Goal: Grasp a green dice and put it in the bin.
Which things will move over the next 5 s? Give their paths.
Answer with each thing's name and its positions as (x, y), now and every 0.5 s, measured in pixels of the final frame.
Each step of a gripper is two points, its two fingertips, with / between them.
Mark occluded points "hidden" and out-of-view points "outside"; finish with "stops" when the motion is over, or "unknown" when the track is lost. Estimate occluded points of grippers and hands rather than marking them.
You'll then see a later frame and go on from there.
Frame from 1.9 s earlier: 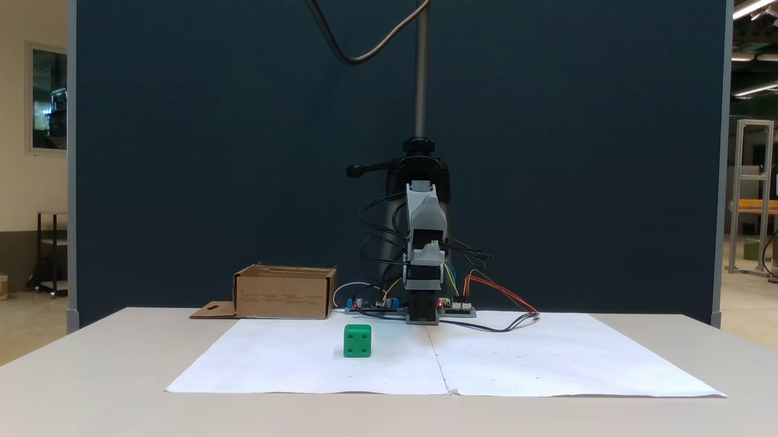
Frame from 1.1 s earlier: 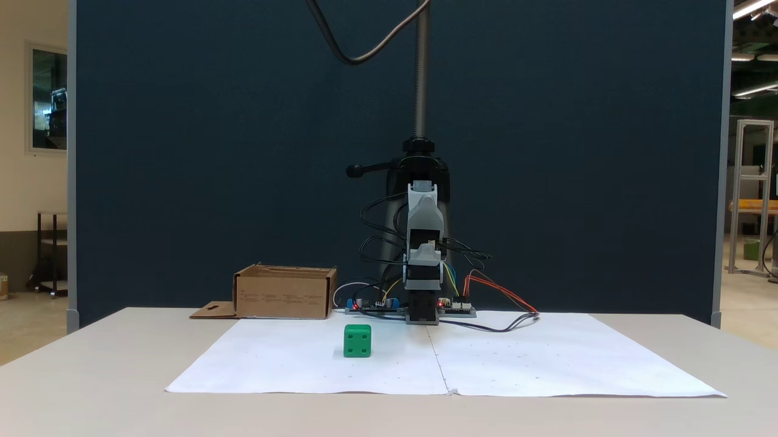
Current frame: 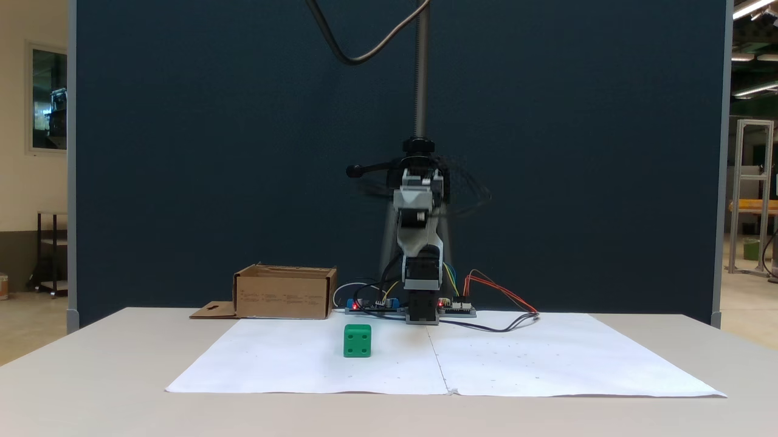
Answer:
gripper: (411, 194)/(411, 205) (401, 215)/(402, 225) (392, 237)/(394, 245) (383, 253)/(388, 262) (370, 276)/(378, 280) (357, 294)/(366, 295) (353, 303)/(363, 304) (351, 320)/(362, 319) (352, 333)/(362, 331) (353, 343)/(362, 339) (353, 350)/(361, 344)

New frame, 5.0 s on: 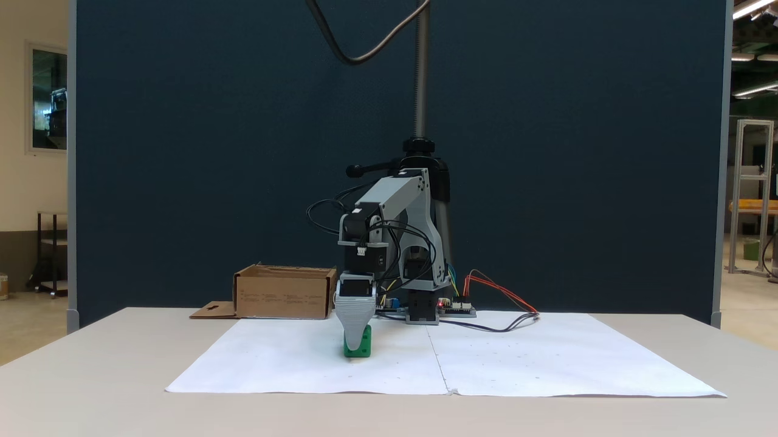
green dice: (357, 341) (357, 340) (360, 339) (329, 304) (298, 270) (272, 248) hidden hidden hidden hidden hidden
gripper: (353, 350)/(361, 344) (353, 354)/(361, 346) (356, 353)/(362, 346) (320, 315)/(334, 313) (284, 276)/(307, 279) (254, 250)/(284, 257) (243, 256)/(278, 265) (221, 221)/(261, 248) (349, 170)/(364, 219) (437, 229)/(436, 258) (431, 236)/(431, 274)

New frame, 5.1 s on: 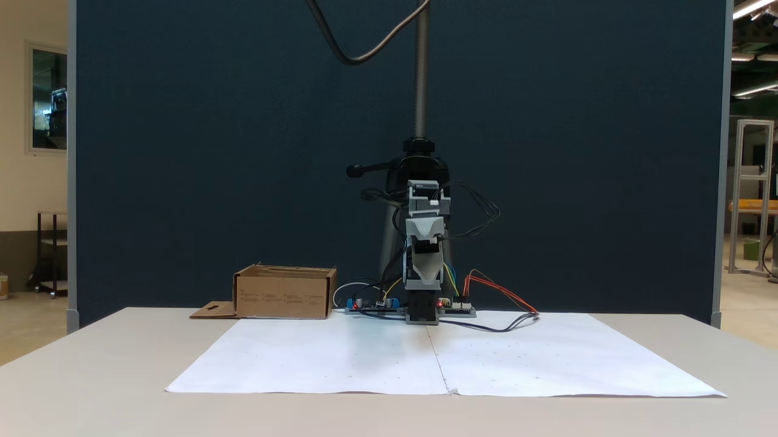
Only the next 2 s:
gripper: (425, 233)/(427, 276) (422, 232)/(423, 279) (425, 293)/(425, 302) (427, 243)/(427, 285) (424, 217)/(424, 266)

